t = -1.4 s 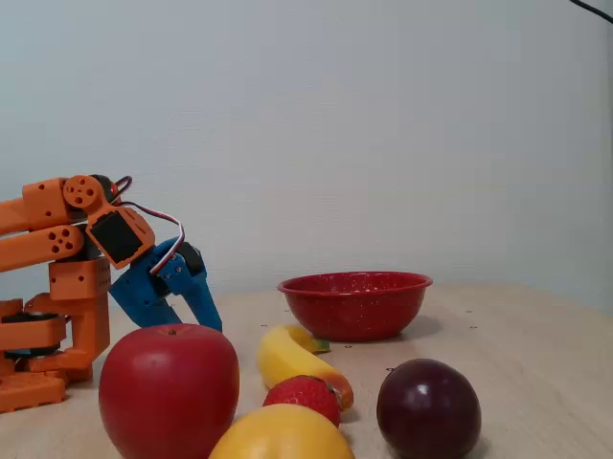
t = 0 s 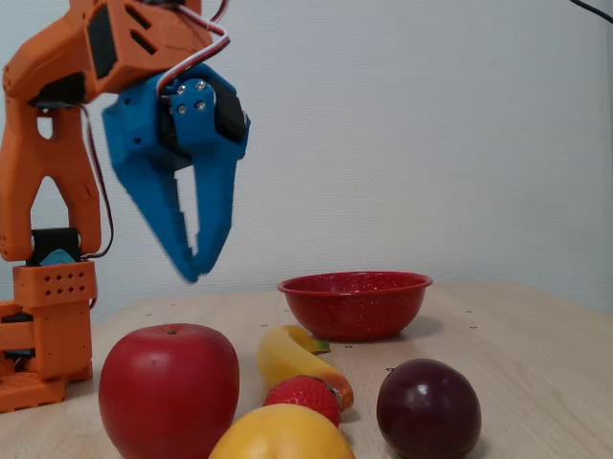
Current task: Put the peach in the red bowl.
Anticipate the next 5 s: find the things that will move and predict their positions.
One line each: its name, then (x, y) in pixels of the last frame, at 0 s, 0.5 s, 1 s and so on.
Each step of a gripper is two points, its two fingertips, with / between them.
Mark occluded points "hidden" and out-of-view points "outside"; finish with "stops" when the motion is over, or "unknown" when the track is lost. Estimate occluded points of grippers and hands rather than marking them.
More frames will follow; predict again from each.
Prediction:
yellow peach: (282, 448) (277, 448) (273, 448) (270, 449) (276, 449) (279, 445) (339, 236) (341, 125) (326, 217) (333, 289) (335, 304)
blue robot gripper: (193, 281)/(206, 273) (169, 345)/(257, 334) (146, 408)/(309, 396) (134, 457)/(355, 446) (165, 457)/(380, 455) (186, 457)/(385, 457) (282, 272)/(411, 225) (314, 163)/(381, 104) (298, 239)/(360, 210) (308, 259)/(359, 244) (283, 199)/(303, 188)

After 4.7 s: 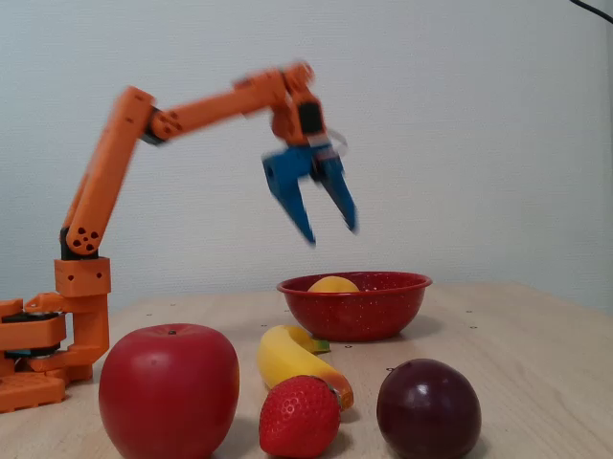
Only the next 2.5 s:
blue robot gripper: (313, 244)/(354, 230) (263, 168)/(269, 160) (211, 243)/(215, 234) (222, 278)/(225, 270) (233, 314)/(236, 305) (241, 342)/(245, 334)

